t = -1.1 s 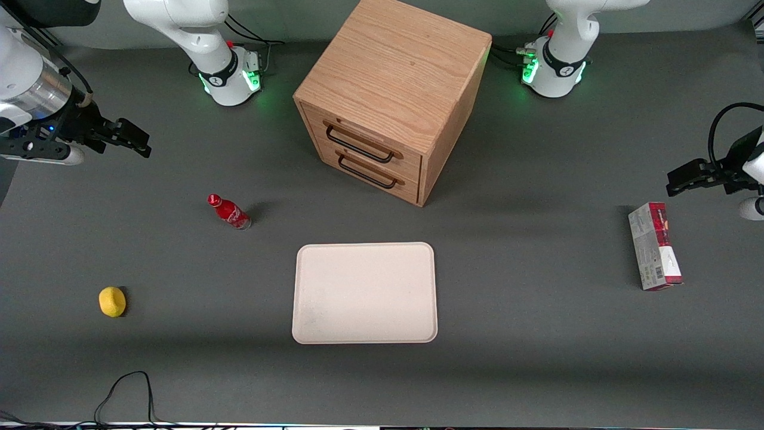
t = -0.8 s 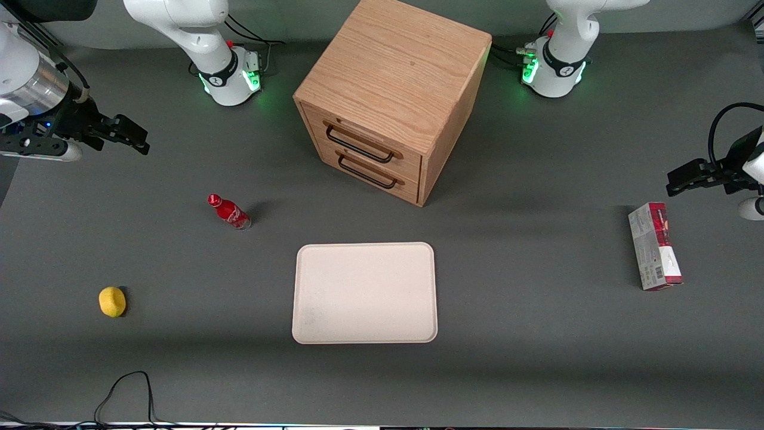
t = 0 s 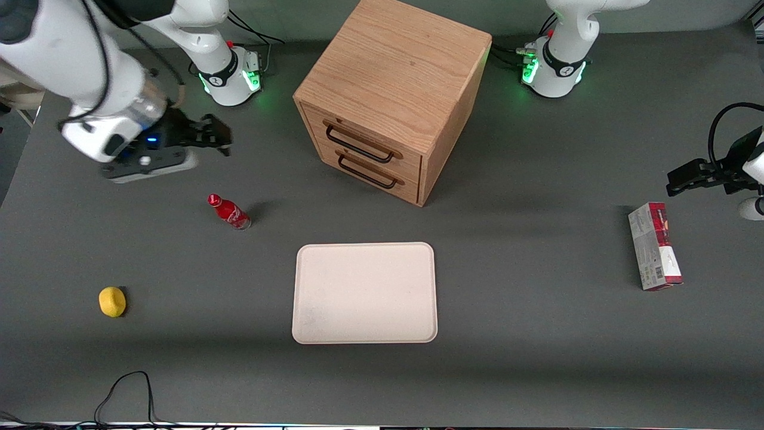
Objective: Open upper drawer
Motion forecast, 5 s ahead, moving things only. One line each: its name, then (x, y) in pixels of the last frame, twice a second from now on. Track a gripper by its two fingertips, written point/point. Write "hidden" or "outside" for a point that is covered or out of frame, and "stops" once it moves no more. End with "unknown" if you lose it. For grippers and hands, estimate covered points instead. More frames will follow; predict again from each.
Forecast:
upper wooden drawer with black handle: (388, 100) (388, 100) (388, 100) (388, 100) (388, 100) (388, 100) (387, 101) (384, 106) (377, 118) (363, 141) (351, 163)
gripper: (185, 162)/(230, 151) (291, 134)/(325, 105) (325, 159)/(348, 124) (337, 166)/(355, 131) (339, 169)/(354, 134) (339, 176)/(353, 141) (342, 182)/(356, 148) (340, 194)/(353, 160) (337, 204)/(351, 169) (314, 229)/(332, 195) (288, 253)/(310, 220)

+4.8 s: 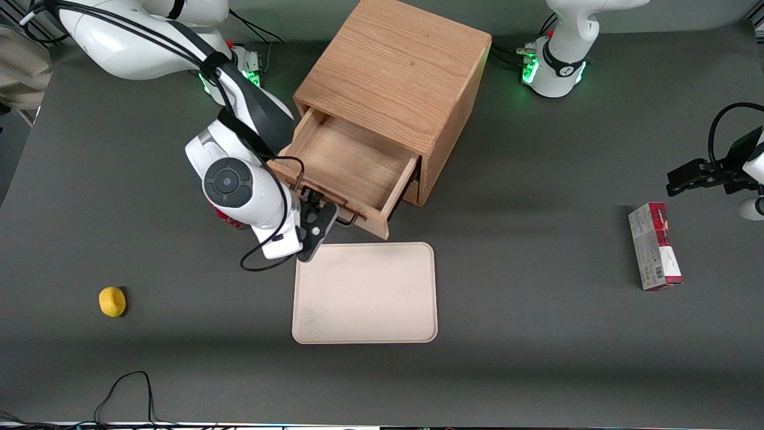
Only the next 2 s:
upper wooden drawer with black handle: (355, 156) (343, 175) (341, 180) (336, 186) (335, 188)
gripper: (298, 245)/(317, 212) (279, 263)/(302, 231) (280, 265)/(303, 234) (251, 273)/(280, 241) (156, 242)/(196, 224)

